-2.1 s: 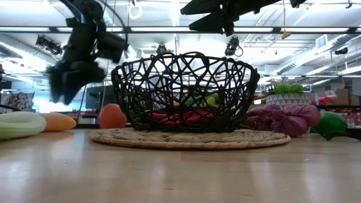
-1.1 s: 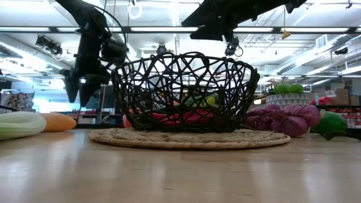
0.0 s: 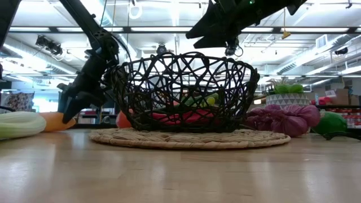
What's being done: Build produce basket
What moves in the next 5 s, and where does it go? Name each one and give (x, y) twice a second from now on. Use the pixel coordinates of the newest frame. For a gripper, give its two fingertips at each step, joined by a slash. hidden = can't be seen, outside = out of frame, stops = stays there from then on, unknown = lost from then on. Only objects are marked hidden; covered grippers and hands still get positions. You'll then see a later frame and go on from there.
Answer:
orange carrot: (50, 122) (76, 93) (129, 58) (153, 59) (155, 83) (157, 103) stops
robot's left gripper: (58, 117)/(62, 121) (77, 91)/(81, 93) (140, 49)/(145, 44) (156, 40)/(163, 31) (141, 53)/(151, 47) (117, 71)/(128, 69) (75, 96)/(88, 96) (35, 80)/(52, 84) (5, 102)/(34, 108) outside/(27, 131) outside/(27, 133)
robot's right gripper: (188, 38)/(194, 47) (188, 41)/(196, 49) (193, 44)/(202, 51) (202, 35)/(210, 42) (202, 38)/(209, 45) (203, 39)/(210, 46) (203, 41)/(211, 48) (203, 40)/(211, 47) (201, 32)/(206, 42) (207, 24)/(209, 35) (211, 24)/(211, 36)

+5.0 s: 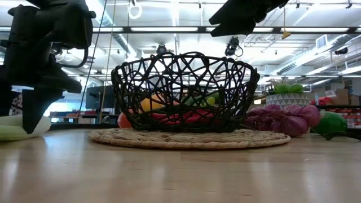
celery bunch: (23, 127) (32, 101) (60, 79) (96, 68) (131, 58) (138, 64) (138, 64) (138, 64) (137, 65) (136, 67) (142, 67)
robot's left gripper: outside/(27, 133) (36, 109)/(38, 109) (82, 41)/(84, 40) (134, 33)/(136, 31) (154, 62)/(161, 56) (161, 43)/(173, 29) (137, 55)/(146, 52) (122, 50)/(129, 47) (119, 66)/(124, 61) (112, 71)/(117, 64) (111, 41)/(115, 32)
robot's right gripper: (211, 24)/(211, 36) (217, 18)/(216, 32) (222, 13)/(221, 28) (235, 14)/(235, 27) (240, 21)/(240, 33) (241, 23)/(241, 34) (238, 36)/(240, 47) (257, 65)/(259, 68) (310, 80)/(305, 92) outside outside

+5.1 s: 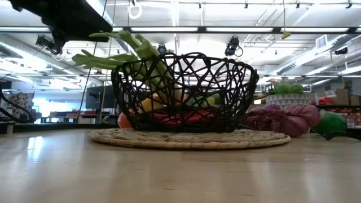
green cucumber: hidden hidden hidden (316, 63) (261, 30) (243, 27) (227, 38) (208, 55) (208, 98) stops
robot's left gripper: (109, 39)/(111, 30) (98, 47)/(100, 38) (97, 67)/(101, 60) (114, 1)/outside (110, 34)/(114, 27) outside (128, 5)/(128, 5) (119, 6)/(119, 6) (124, 26)/(124, 26) (123, 24)/(123, 24) (125, 28)/(124, 25)
robot's right gripper: outside outside outside (346, 71)/(330, 74) (255, 20)/(251, 28) (237, 30)/(234, 38) (212, 29)/(212, 37) (201, 35)/(206, 47) (230, 36)/(237, 61) (346, 35)/(351, 60) outside

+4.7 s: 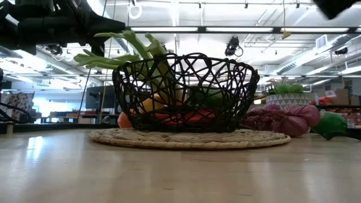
yellow pear: hidden hidden hidden hidden hidden hidden (230, 55) (229, 79) (228, 95) stops
robot's left gripper: (125, 26)/(125, 26) (126, 27)/(124, 21) (126, 30)/(123, 20) (125, 30)/(121, 19) (125, 31)/(121, 21) (125, 30)/(122, 21) (122, 27)/(117, 17) (119, 23)/(114, 13) (119, 28)/(114, 18) stops
robot's right gripper: outside outside outside outside outside (316, 30)/(325, 39) (235, 49)/(244, 53) (235, 53)/(245, 60) (311, 43)/(316, 48) outside outside

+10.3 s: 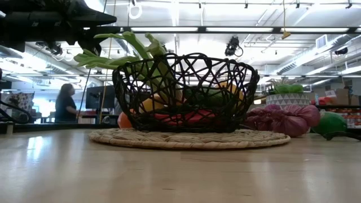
green apple: hidden hidden hidden (358, 54) (301, 37) (251, 27) (216, 29) (201, 58) (183, 86) (156, 94) (155, 94)
robot's left gripper: (120, 30)/(116, 21) (120, 30)/(116, 21) (120, 30)/(116, 21) (120, 30)/(116, 21) (120, 30)/(116, 21) (120, 32)/(116, 24) (120, 34)/(116, 25) (120, 35)/(117, 27) (120, 35)/(117, 27) (120, 36)/(117, 28) (114, 38)/(110, 29)
robot's right gripper: outside outside outside outside (303, 35)/(315, 41) (243, 18)/(255, 31) (216, 23)/(227, 36) (207, 22)/(219, 35) (201, 25)/(217, 40) (265, 39)/(280, 39) (303, 79)/(317, 71)

